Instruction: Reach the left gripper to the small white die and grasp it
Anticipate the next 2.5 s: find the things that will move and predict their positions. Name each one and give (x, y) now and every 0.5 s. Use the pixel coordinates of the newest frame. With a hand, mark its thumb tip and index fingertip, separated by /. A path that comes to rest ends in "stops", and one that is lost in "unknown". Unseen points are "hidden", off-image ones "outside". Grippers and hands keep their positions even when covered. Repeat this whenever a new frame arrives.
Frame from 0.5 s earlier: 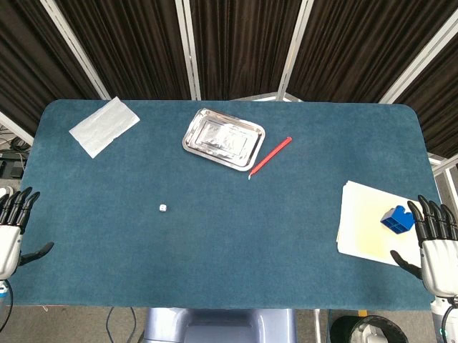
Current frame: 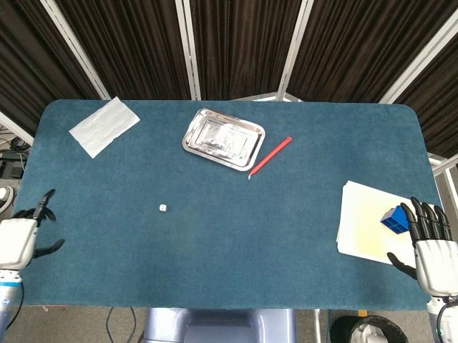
left robot hand: (64, 241)/(54, 190) (110, 216)/(125, 190) (139, 221)/(155, 199) (143, 225)/(159, 205) (144, 230)/(160, 211) (142, 233)/(157, 214)
right robot hand: (389, 254)/(401, 204) (382, 253)/(391, 203) (384, 251)/(394, 201) stops

